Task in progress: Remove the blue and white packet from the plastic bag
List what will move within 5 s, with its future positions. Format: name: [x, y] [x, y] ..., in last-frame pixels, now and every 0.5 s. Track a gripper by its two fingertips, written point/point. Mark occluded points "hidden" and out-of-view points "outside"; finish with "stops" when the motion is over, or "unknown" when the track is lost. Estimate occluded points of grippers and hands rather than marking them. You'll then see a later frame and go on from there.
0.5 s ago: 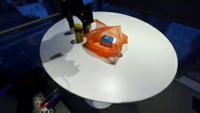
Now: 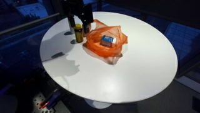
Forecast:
blue and white packet: [108, 41] [108, 41] [108, 41] [108, 41] [108, 41] [108, 41] [108, 41] [109, 42] [111, 36] [114, 31] [108, 17]
gripper: [86, 33]/[74, 28] [95, 31]/[87, 24] [109, 38]/[103, 31] [113, 42]/[109, 35] [113, 42]/[110, 35] [112, 41]/[110, 34] [113, 43]/[110, 36] [112, 45]/[110, 38] [111, 45]/[110, 40] [116, 34]/[115, 29] [112, 19]/[109, 14]

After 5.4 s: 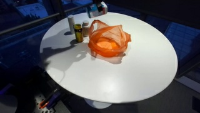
blue and white packet: [97, 10] [84, 7] [83, 8] [70, 8] [56, 10] [48, 13] [49, 21] [53, 28] [56, 34] stops
gripper: [101, 12]/[97, 7] [88, 8]/[84, 3] [88, 10]/[84, 5] [75, 9]/[70, 5] [61, 11]/[53, 6] [54, 15]/[45, 9] [55, 23]/[47, 18] [59, 29]/[51, 25] [63, 31]/[52, 25] [64, 27]/[53, 21] [58, 23]/[48, 16]

